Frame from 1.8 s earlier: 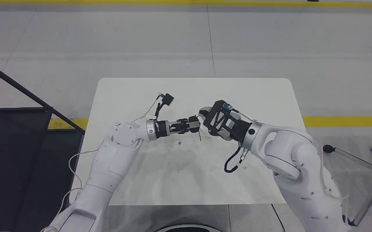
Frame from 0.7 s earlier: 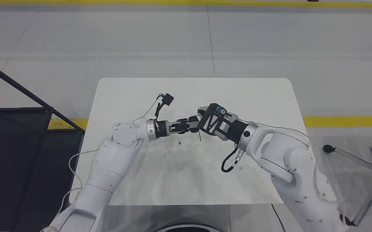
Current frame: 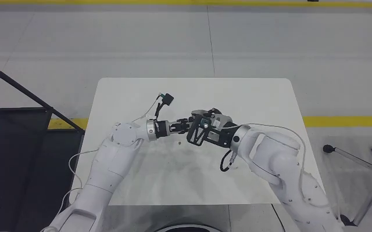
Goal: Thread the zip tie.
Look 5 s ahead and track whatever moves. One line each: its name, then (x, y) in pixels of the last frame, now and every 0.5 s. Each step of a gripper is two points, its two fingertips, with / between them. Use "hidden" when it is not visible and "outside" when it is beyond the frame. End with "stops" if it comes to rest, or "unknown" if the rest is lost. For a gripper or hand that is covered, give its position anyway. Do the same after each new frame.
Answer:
black zip tie: (198, 127) (197, 127) (197, 127) (198, 125) (199, 125) (197, 122) (195, 119) stops
robot's left gripper: (201, 123)/(201, 123) (201, 123)/(201, 123) (201, 123)/(201, 123) (202, 124)/(202, 124) (202, 125)/(202, 125) (202, 126)/(202, 126) (198, 115)/(198, 115) stops
robot's right gripper: (192, 114)/(192, 114) (191, 124)/(191, 124) (190, 130)/(191, 129) (196, 119)/(196, 118) (193, 124)/(193, 123) (195, 129)/(195, 129) (196, 136)/(207, 110) (204, 136)/(227, 104) (198, 138)/(214, 119) (196, 129)/(201, 124) (196, 126)/(200, 123)

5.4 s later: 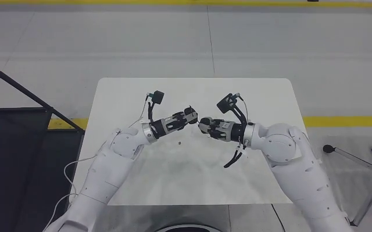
black zip tie: (195, 118) (199, 111) (199, 113) (198, 117) (197, 122) (197, 123) (197, 122) (198, 121) (200, 117) stops
robot's left gripper: (198, 113)/(198, 113) (189, 110)/(193, 115) (177, 107)/(172, 103) (181, 110)/(174, 101) (193, 114)/(185, 106) (194, 112)/(190, 108) (194, 112)/(192, 109) (192, 109)/(192, 109) (186, 107)/(186, 106) (181, 105)/(181, 105) (181, 104)/(180, 104)
robot's right gripper: (198, 125)/(198, 125) (204, 119)/(204, 118) (209, 124)/(209, 124) (207, 127)/(207, 127) (202, 132)/(202, 132) (205, 131)/(205, 130) (205, 132)/(205, 131) (206, 130)/(206, 130) (213, 125)/(213, 125) (225, 121)/(225, 121) (224, 124)/(224, 124)

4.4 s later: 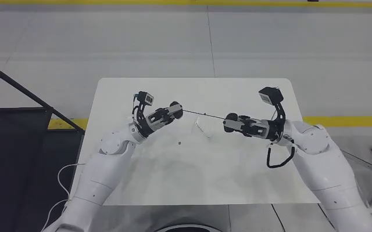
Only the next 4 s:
black zip tie: (203, 114) (202, 116) (201, 119) (199, 121) (203, 123) (207, 125) (206, 125) (204, 124) hidden
robot's left gripper: (182, 105)/(182, 105) (181, 105)/(181, 105) (171, 105)/(164, 94) (168, 107)/(160, 94) (157, 101)/(157, 90) stops
robot's right gripper: (224, 121)/(223, 121) (224, 124)/(224, 124) (214, 130)/(214, 130) (212, 129)/(212, 129) (221, 124)/(222, 124) (220, 129)/(220, 129) (216, 131)/(216, 131) (211, 136)/(213, 128) (208, 138)/(217, 117)

